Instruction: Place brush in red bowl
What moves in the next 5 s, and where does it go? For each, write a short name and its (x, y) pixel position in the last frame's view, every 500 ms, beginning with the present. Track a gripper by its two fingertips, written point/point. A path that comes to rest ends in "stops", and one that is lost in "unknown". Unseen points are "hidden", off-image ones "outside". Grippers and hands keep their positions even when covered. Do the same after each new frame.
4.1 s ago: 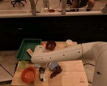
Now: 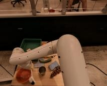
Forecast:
white dish brush: (32, 76) (32, 76) (29, 76) (27, 77) (26, 78) (24, 78) (22, 78) (22, 78) (25, 78) (32, 79) (37, 81)
red bowl: (24, 76) (24, 76) (22, 75) (20, 75) (20, 75) (20, 75) (20, 75) (20, 75) (20, 76) (20, 76) (18, 77)
robot's right gripper: (33, 71)/(31, 71) (34, 70)/(30, 71) (30, 71)/(29, 71) (28, 72)/(27, 72) (27, 72)/(26, 73) (25, 73)/(24, 73) (23, 73)/(22, 73) (25, 72)/(17, 74) (28, 71)/(13, 74) stops

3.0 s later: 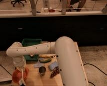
white dish brush: (22, 78) (22, 78) (25, 78) (32, 79) (37, 81) stops
red bowl: (20, 75) (20, 75) (20, 76) (20, 76) (18, 77) (18, 77) stops
robot's right gripper: (23, 73)/(22, 73) (25, 72)/(17, 74) (28, 71)/(13, 74) (28, 71)/(14, 74) (28, 70)/(14, 74) (28, 70)/(14, 74) stops

